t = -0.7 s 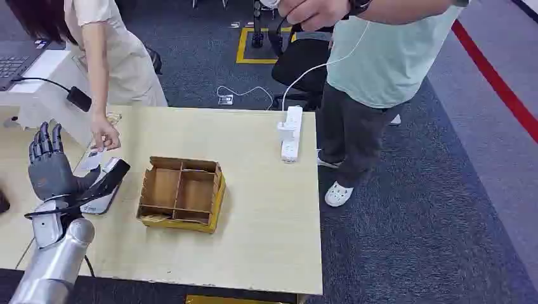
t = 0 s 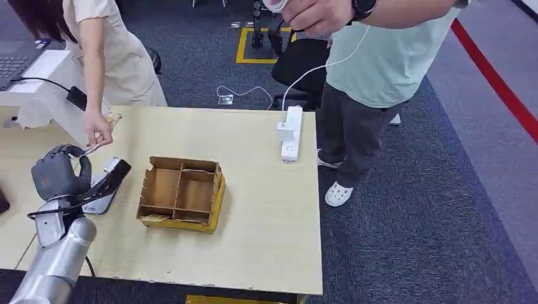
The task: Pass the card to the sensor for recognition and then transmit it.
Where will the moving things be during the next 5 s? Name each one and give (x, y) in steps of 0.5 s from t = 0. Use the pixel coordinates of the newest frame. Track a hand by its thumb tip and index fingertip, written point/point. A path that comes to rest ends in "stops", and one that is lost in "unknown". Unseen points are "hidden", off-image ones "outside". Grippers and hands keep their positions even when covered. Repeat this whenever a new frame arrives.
white card: (91, 149) hidden hidden hidden hidden hidden (61, 134) (57, 119) (61, 103) (59, 86) (44, 64)
white corded handheld device: (275, 3) (281, 27) (286, 52) (291, 71) (289, 71) hidden hidden hidden hidden hidden hidden
five-fingered robot hand: (84, 157)/(82, 152) (83, 162)/(81, 155) (82, 166)/(80, 159) (83, 173)/(81, 165) (92, 192)/(89, 183) (96, 193)/(92, 184) (78, 158)/(74, 152) (60, 122)/(54, 118) (66, 119)/(49, 104) (74, 122)/(61, 101) (70, 116)/(90, 102)
left person's hand: (92, 144)/(100, 144) (83, 123)/(86, 125) (73, 101)/(71, 105) (65, 83)/(60, 90) (66, 83)/(61, 90) (68, 83)/(63, 90) (71, 87)/(79, 95) (58, 96)/(72, 108) (59, 95)/(65, 106) (66, 81)/(64, 89) (65, 59)/(55, 65)
right person's hand with wristwatch: (286, 7)/(284, 19) (286, 26)/(283, 42) (287, 46)/(282, 64) (287, 61)/(281, 83) (286, 61)/(281, 84) (277, 22)/(271, 34) outside outside outside outside outside
right person's other hand: (330, 39)/(329, 48) outside outside outside outside (327, 40)/(324, 50) (327, 41)/(325, 50) outside outside (326, 41)/(325, 50) (319, 40)/(318, 50)

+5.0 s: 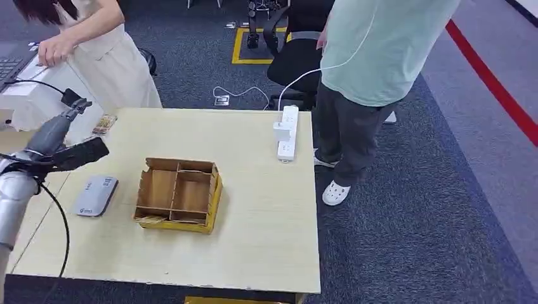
white card: (44, 64) (33, 78) (26, 86) stops
yellowish printed card: (151, 220) (153, 219) (155, 218) (155, 218) (155, 218) (155, 218) (154, 222) (153, 226) (151, 228) (113, 179) (88, 136)
five-fingered robot hand: (70, 116)/(90, 102) (58, 165)/(90, 129) (85, 214)/(117, 168) (131, 238)/(154, 194) (143, 242)/(162, 197) (147, 243)/(165, 198) (149, 235)/(158, 211) (148, 230)/(152, 220) (147, 230)/(150, 222) (109, 180)/(111, 174) (85, 138)/(84, 131)
left person's hand: (65, 59)/(55, 65) (59, 76)/(51, 82) (56, 86)/(49, 92) (56, 85)/(49, 91) (55, 81)/(46, 88) (55, 79)/(44, 85) (55, 78)/(44, 85) (50, 76)/(37, 80) (40, 73)/(25, 71) (49, 72)/(43, 70) (62, 86)/(61, 88)
right person's other hand: (319, 40)/(318, 50) (321, 45)/(324, 53) (321, 47)/(327, 55) stops

